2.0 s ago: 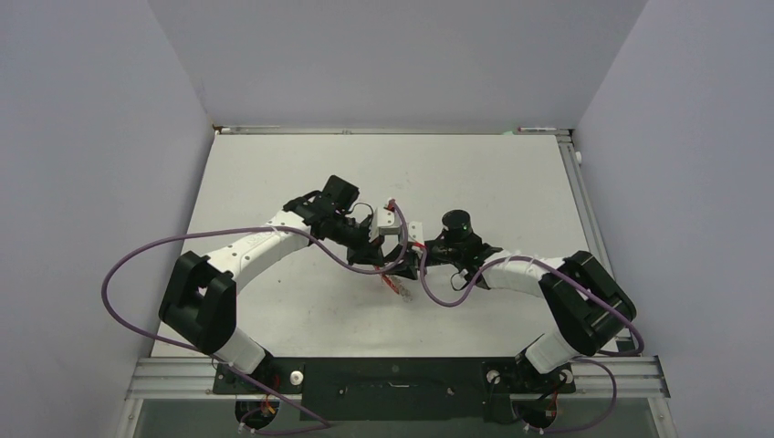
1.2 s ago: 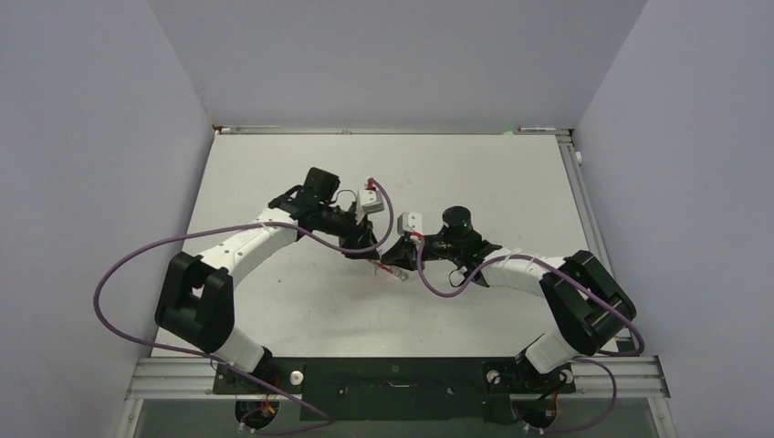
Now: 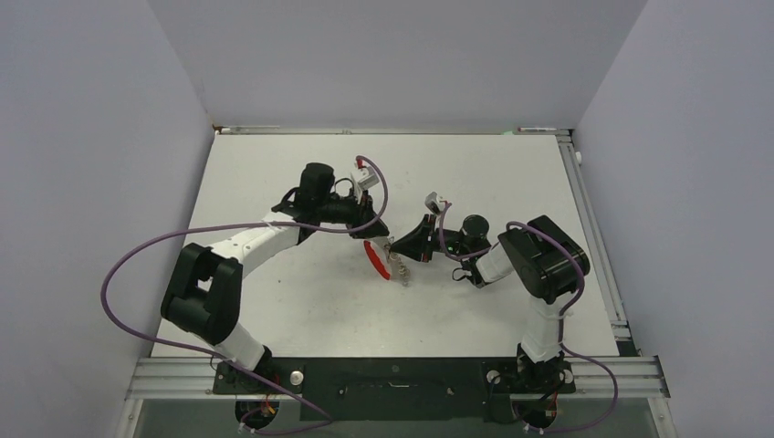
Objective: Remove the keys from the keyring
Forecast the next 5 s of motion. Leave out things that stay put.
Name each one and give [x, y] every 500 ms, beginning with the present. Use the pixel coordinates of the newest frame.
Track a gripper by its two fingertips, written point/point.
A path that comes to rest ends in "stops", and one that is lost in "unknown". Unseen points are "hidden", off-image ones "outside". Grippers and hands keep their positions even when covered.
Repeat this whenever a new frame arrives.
robot's left gripper: [388, 229]/[390, 232] [390, 239]/[390, 249] [391, 244]/[390, 252] [362, 220]/[361, 231] [396, 246]/[394, 254] [395, 248]/[394, 253] [393, 250]/[393, 252] [390, 249]/[390, 250] [386, 245]/[386, 246] [386, 248]/[386, 250] [398, 247]/[398, 249]
robot's right gripper: [390, 247]/[391, 245] [394, 249]/[395, 247] [393, 248]/[394, 245] [395, 251]/[396, 248] [393, 253]/[393, 250] [395, 255]/[395, 252] [395, 257]/[398, 248] [396, 248]/[398, 237] [441, 188]/[458, 159] [451, 197]/[463, 161] [405, 272]/[409, 247]

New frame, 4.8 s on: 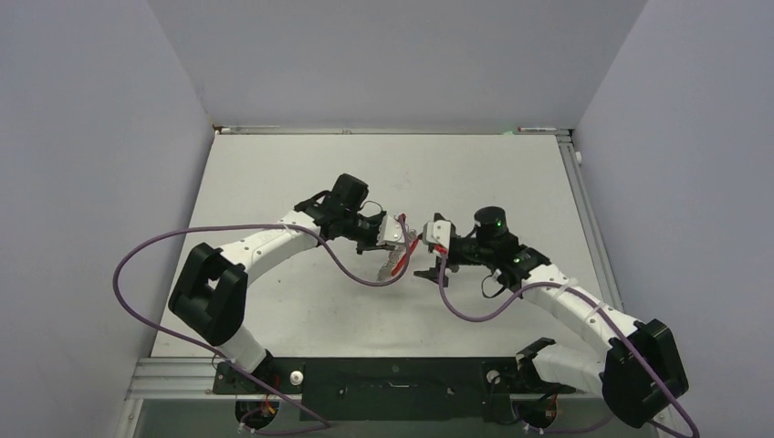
large metal keyring with red handle: [400, 255] [400, 266] [401, 272] [397, 273] [397, 269] [397, 267] [399, 266] [396, 271] [395, 278] stops
robot's left gripper: [395, 247]/[395, 248] [399, 253]/[399, 255] [400, 256]/[400, 258] [399, 258]/[399, 260] [391, 247]/[391, 256] [391, 253]/[392, 262] [395, 254]/[395, 258] [397, 260]/[397, 262] [394, 270]/[394, 272] [392, 271]/[392, 273] [387, 266]/[387, 272]
robot's right gripper: [415, 271]/[418, 237] [400, 259]/[403, 249] [403, 263]/[404, 253] [401, 262]/[402, 256] [400, 261]/[400, 257] [399, 261]/[400, 257] [399, 260]/[400, 257] [398, 268]/[400, 261] [396, 274]/[397, 265] [393, 273]/[393, 269] [393, 273]/[393, 270]

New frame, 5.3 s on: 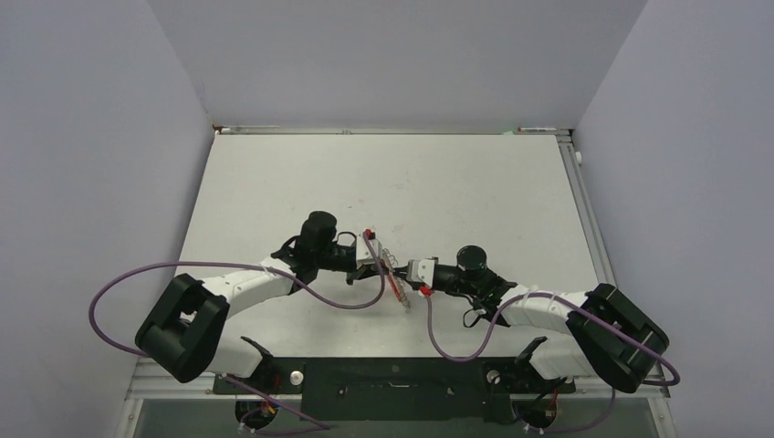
robot's right gripper: [393, 271]/[394, 268] [394, 267]/[395, 264] [395, 269]/[396, 266] [396, 271]/[397, 268] [397, 279]/[399, 269] [394, 292]/[394, 282] [395, 286]/[396, 276] stops

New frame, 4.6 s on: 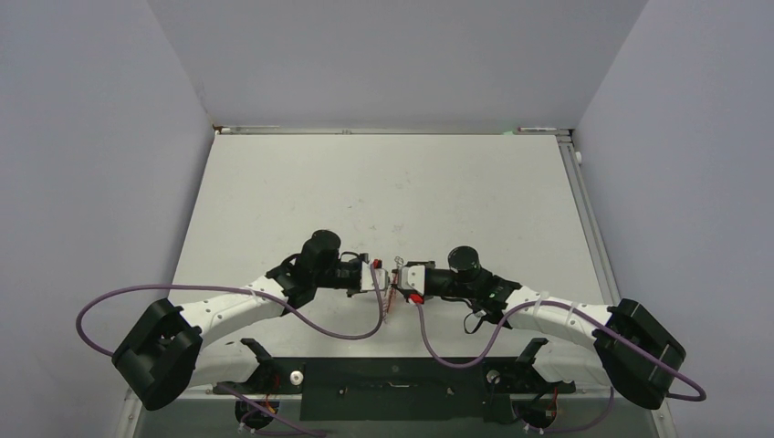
robot's left gripper: [390, 279]/[389, 280] [389, 279]/[389, 281] [385, 274]/[385, 278] [383, 270]/[383, 282] [387, 270]/[387, 277] [391, 273]/[390, 275] [393, 271]/[393, 273] [378, 266]/[378, 272] [386, 274]/[386, 279] [392, 274]/[392, 280] [392, 276]/[392, 278]

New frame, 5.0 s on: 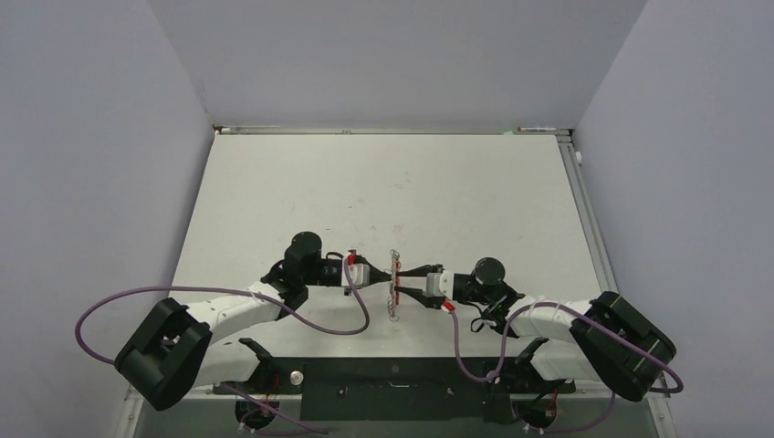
robot's left gripper: [391, 276]/[391, 278] [382, 282]/[382, 284] [384, 284]/[384, 286] [383, 285]/[383, 287] [382, 286]/[382, 290] [379, 277]/[379, 290] [383, 277]/[384, 288] [384, 276]/[385, 286] [387, 280]/[387, 282] [391, 280]/[391, 282] [375, 275]/[375, 277]
robot's right gripper: [394, 286]/[395, 274] [398, 300]/[396, 274] [388, 295]/[387, 282] [383, 290]/[383, 283] [381, 288]/[381, 284] [389, 280]/[390, 277] [390, 277]/[391, 273] [390, 279]/[391, 276] [390, 281]/[391, 278] [390, 279]/[390, 276] [398, 269]/[399, 266]

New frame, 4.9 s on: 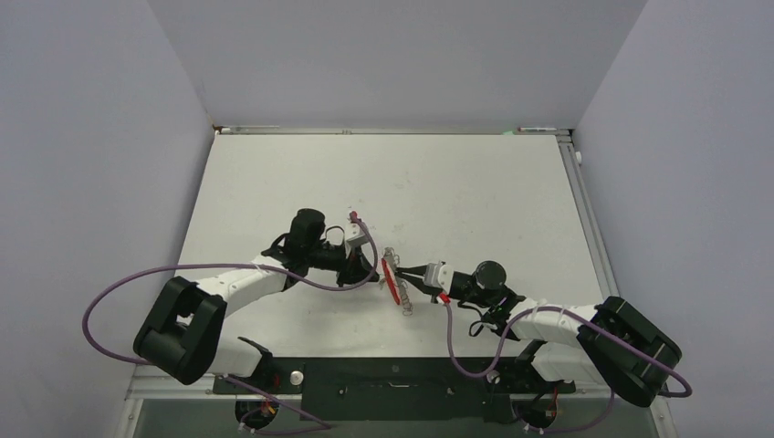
large metal keyring with red handle: [395, 281] [407, 269] [419, 263] [423, 259] [418, 256] [411, 253] [406, 249] [403, 247] [398, 241] [400, 242] [406, 249]
small silver key: [381, 283] [344, 247] [302, 260] [288, 260] [289, 253] hidden hidden hidden hidden hidden hidden
robot's left gripper: [379, 276]/[380, 278] [339, 242]/[339, 243] [289, 253]/[291, 253] [286, 268]/[287, 269] [288, 249]/[302, 254] [319, 222]/[337, 227] [370, 219]/[381, 233] [395, 236]/[403, 248] [387, 238]/[388, 239] [393, 245]/[393, 244] [399, 252]/[398, 251]
robot's right gripper: [395, 271]/[396, 267] [411, 254]/[413, 251] [426, 247]/[428, 244] [425, 242]/[426, 239] [422, 241]/[424, 239] [415, 228]/[417, 226] [410, 227]/[412, 225] [402, 226]/[404, 224] [398, 235]/[415, 211] [409, 291]/[406, 252] [415, 287]/[408, 266]

